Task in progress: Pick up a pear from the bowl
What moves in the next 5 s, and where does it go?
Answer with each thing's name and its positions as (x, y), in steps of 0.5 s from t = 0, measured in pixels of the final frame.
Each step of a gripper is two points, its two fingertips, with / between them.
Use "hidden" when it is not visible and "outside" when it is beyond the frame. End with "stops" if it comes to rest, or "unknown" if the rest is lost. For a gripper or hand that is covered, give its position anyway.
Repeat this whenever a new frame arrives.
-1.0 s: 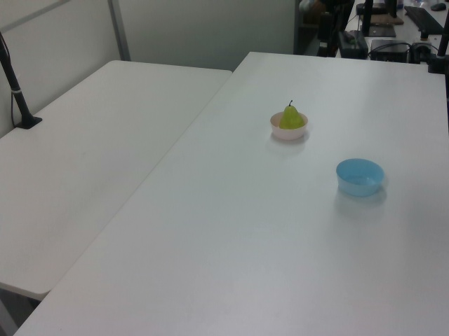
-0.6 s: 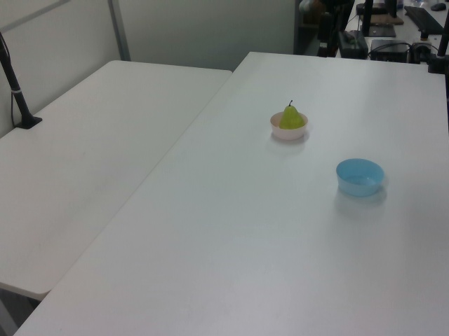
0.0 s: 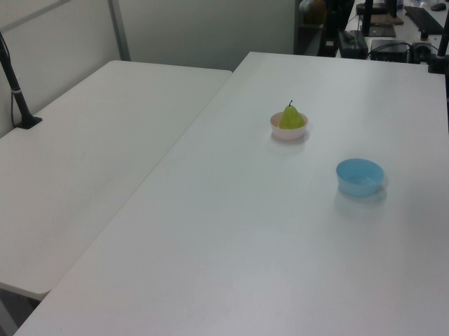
green pear: (291, 120) (291, 120) (291, 120) (291, 120) (291, 120) (291, 120) (292, 120) (292, 119) (292, 104) (295, 80) (305, 71)
gripper: (330, 44)/(328, 55) (321, 46)/(323, 61) (307, 70)/(301, 86) (298, 91)/(286, 103) (298, 104)/(285, 115) (296, 112)/(284, 124) (293, 117)/(286, 124) (293, 117)/(286, 124) (292, 101)/(284, 108) (297, 76)/(289, 83) (307, 66)/(301, 73)

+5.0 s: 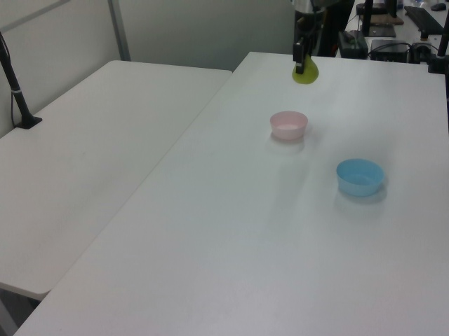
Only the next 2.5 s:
green pear: (305, 71) (311, 69) (308, 83) (308, 93) stops
gripper: (307, 66)/(300, 73) (312, 63)/(308, 70) (311, 81)/(305, 87) (310, 88)/(305, 95) (311, 78)/(303, 89) (313, 41)/(304, 51)

